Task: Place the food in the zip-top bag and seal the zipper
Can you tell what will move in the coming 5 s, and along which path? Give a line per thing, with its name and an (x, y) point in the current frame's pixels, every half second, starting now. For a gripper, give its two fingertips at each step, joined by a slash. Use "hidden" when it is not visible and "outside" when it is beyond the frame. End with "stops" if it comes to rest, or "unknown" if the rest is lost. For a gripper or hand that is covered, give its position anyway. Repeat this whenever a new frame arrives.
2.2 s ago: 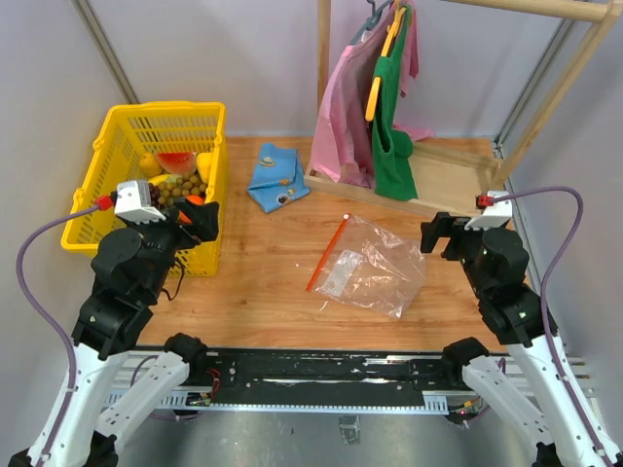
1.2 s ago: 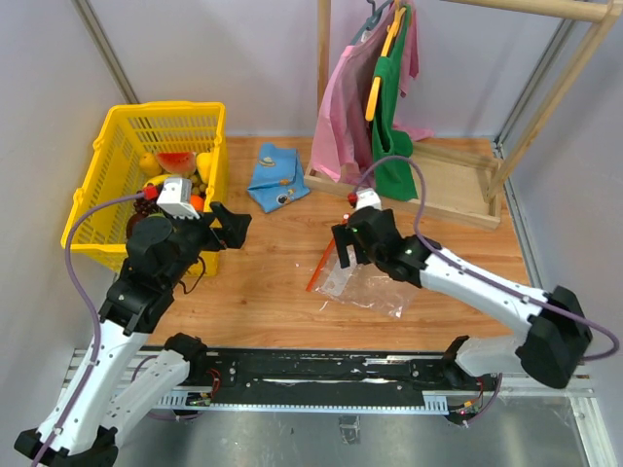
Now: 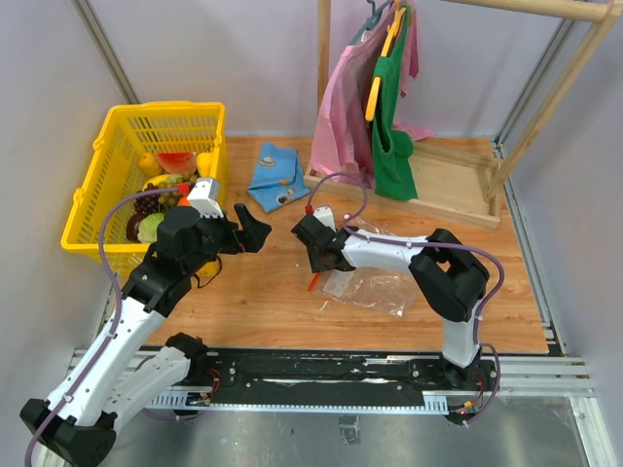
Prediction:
clear zip-top bag with orange zipper: (370, 266) (381, 261) (385, 260) (385, 261) (385, 261) (383, 260) (370, 255) (345, 246) (327, 244) stops
robot's left gripper: (239, 226)/(270, 226) (241, 227)/(271, 227) (243, 228)/(273, 228) (243, 229)/(272, 230) (242, 230)/(272, 231) (243, 230)/(273, 231) (247, 233)/(276, 232) (261, 233)/(283, 229) (271, 231)/(283, 227) (268, 232)/(275, 229) (267, 233)/(274, 230)
robot's right gripper: (319, 266)/(331, 263) (330, 267)/(330, 267) (341, 268)/(350, 266) (331, 262)/(349, 259) (336, 267)/(347, 265) (344, 269)/(344, 269) (329, 253)/(330, 253) (310, 250)/(311, 250) (302, 256)/(303, 255) stops

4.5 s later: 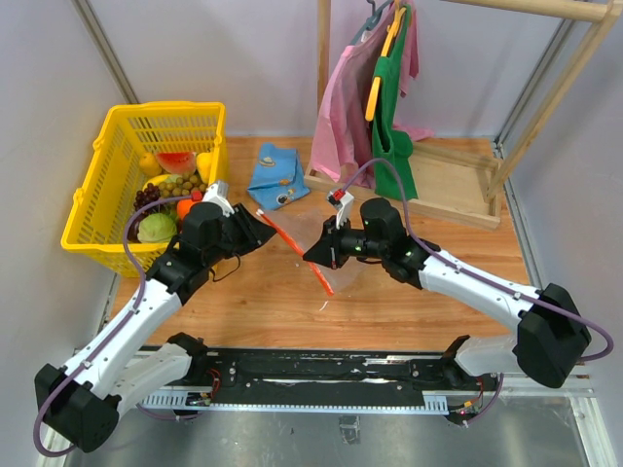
clear zip-top bag with orange zipper: (324, 245) (324, 244) (323, 243) (322, 243) (322, 244) (325, 247) (329, 253) (329, 258) (310, 238) (291, 220) (298, 233)
robot's left gripper: (268, 232)/(274, 229) (267, 233)/(274, 229) (268, 234)/(274, 229) (267, 233)/(273, 228) (268, 232)/(274, 227) (270, 235)/(277, 229) (280, 238)/(286, 232) (293, 236)/(293, 235) (291, 224)/(291, 224) (301, 202)/(301, 202) (309, 217)/(309, 217)
robot's right gripper: (303, 257)/(303, 257) (302, 256)/(302, 256) (301, 256)/(301, 256) (300, 256)/(300, 256) (300, 257)/(300, 257) (300, 257)/(300, 257) (297, 257)/(297, 257) (296, 256)/(296, 256) (302, 257)/(308, 253) (304, 225)/(320, 217) (307, 231)/(325, 226)

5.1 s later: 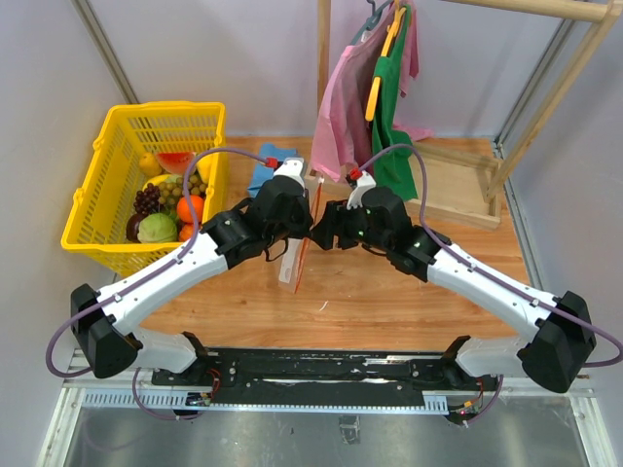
clear zip-top bag with orange zipper: (300, 234) (303, 233) (308, 236) (325, 229) (336, 231) (341, 233) (341, 234) (341, 234) (343, 229) (347, 217) (348, 221)
robot's left gripper: (311, 219)/(311, 219) (313, 220)/(313, 220) (316, 220)/(316, 220) (294, 220)/(294, 220) (302, 228)/(303, 228) (311, 231)/(324, 231) (315, 235)/(315, 235) (316, 232)/(316, 232) (313, 231)/(313, 231) (309, 237)/(309, 237) (315, 247)/(316, 247)
robot's right gripper: (309, 234)/(327, 230) (318, 238)/(332, 236) (313, 238)/(318, 238) (357, 219)/(357, 219) (369, 223)/(370, 223) (352, 222)/(353, 222) (353, 232)/(361, 229) (346, 248)/(362, 243) (362, 242)/(363, 242) (390, 217)/(390, 217) (380, 223)/(380, 222)

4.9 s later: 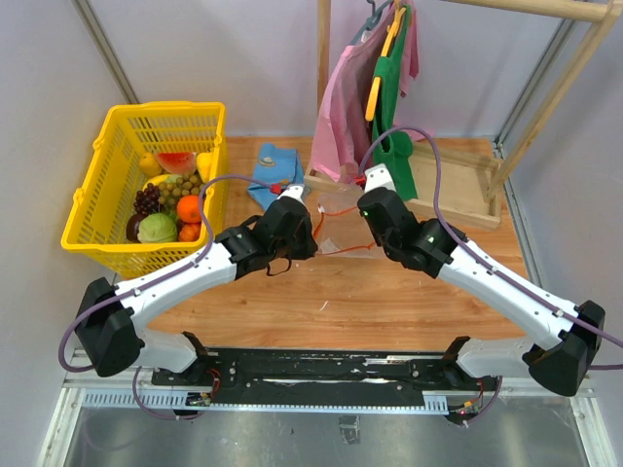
green cabbage: (157, 229) (157, 229) hidden (157, 229) (157, 229) (158, 229) (160, 229) (161, 227) (165, 212) (180, 188) (214, 177)
robot's left gripper: (315, 246)/(315, 246) (303, 239)/(319, 240) (258, 205)/(291, 203) (167, 196)/(206, 182) (138, 221)/(171, 201) (140, 233)/(168, 211) (146, 237)/(169, 217) (158, 225)/(162, 222) (160, 214)/(163, 211) (169, 181)/(176, 176) (205, 175)/(213, 171)
robot's right gripper: (385, 220)/(385, 220) (371, 224)/(371, 224) (374, 222)/(375, 222) (374, 223)/(374, 222) (373, 224)/(373, 223) (368, 229)/(368, 229) (364, 229)/(364, 229) (362, 231)/(363, 231) (362, 231)/(363, 230) (362, 230)/(362, 230) (354, 230)/(354, 230)

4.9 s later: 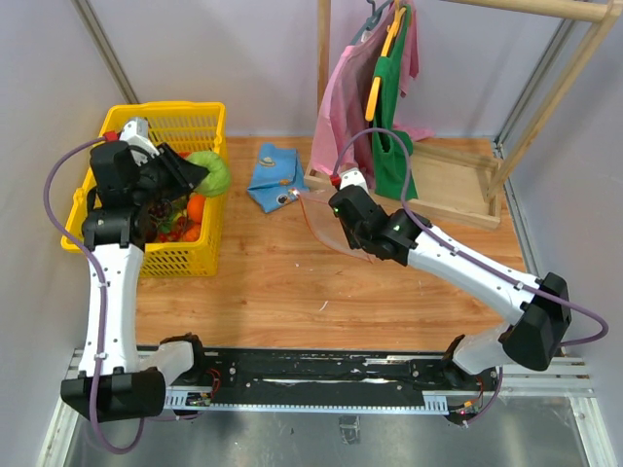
clear zip-top bag with orange zipper: (340, 223) (336, 221) (332, 219) (326, 218) (323, 220) (324, 224) (324, 232) (323, 239) (325, 239) (326, 238) (318, 225)
green cabbage: (207, 174) (256, 196) (298, 213) (306, 220) (306, 228) (305, 228) (299, 233) (318, 240) (332, 241) (334, 240) (320, 236)
robot's left gripper: (198, 174)/(206, 170) (249, 197)/(254, 194) (290, 212)/(294, 209) (299, 217)/(304, 214) (295, 229)/(303, 225) (290, 232)/(308, 223) (282, 235)/(306, 227) (276, 218)/(307, 211) (264, 220)/(296, 213) (266, 250)/(291, 244) (286, 240)/(286, 240)
robot's right gripper: (356, 230)/(356, 230) (346, 233)/(347, 232) (336, 232)/(337, 231) (332, 230)/(332, 230) (326, 226)/(327, 226) (328, 229)/(328, 229) (322, 227)/(322, 227) (323, 227)/(323, 227) (322, 226)/(322, 226) (320, 227)/(320, 227) (325, 229)/(325, 229)

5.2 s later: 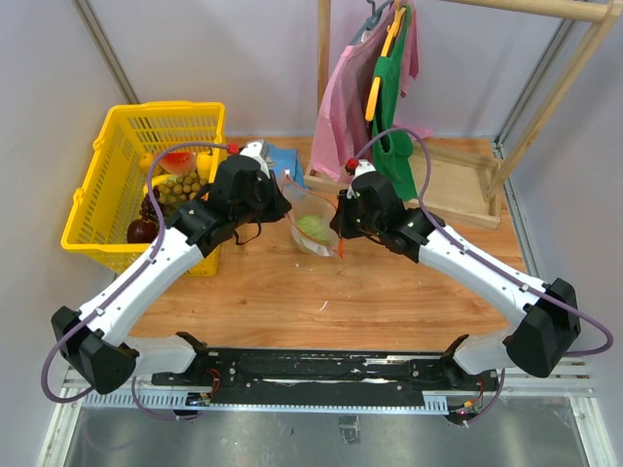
clear zip-top bag with orange zipper: (312, 216) (312, 224) (312, 222) (329, 221) (342, 218) (349, 216) (354, 214) (357, 214) stops
green cabbage: (311, 233) (302, 244) (299, 244) (329, 240) (350, 238) (353, 238) stops
robot's left gripper: (290, 205)/(290, 205) (294, 209)/(294, 209) (296, 203)/(296, 203) (299, 205)/(299, 205) (307, 211)/(312, 212) (274, 187)/(303, 190) (193, 179)/(231, 170) (157, 194)/(188, 175) (173, 205)/(192, 187) (190, 206)/(205, 190) (195, 204)/(208, 192)
robot's right gripper: (332, 224)/(332, 224) (333, 222)/(338, 220) (322, 195)/(325, 193) (353, 176)/(353, 176) (362, 189)/(362, 189) (364, 190)/(364, 190) (365, 192)/(366, 192) (365, 193)/(366, 193) (366, 194)/(366, 194) stops

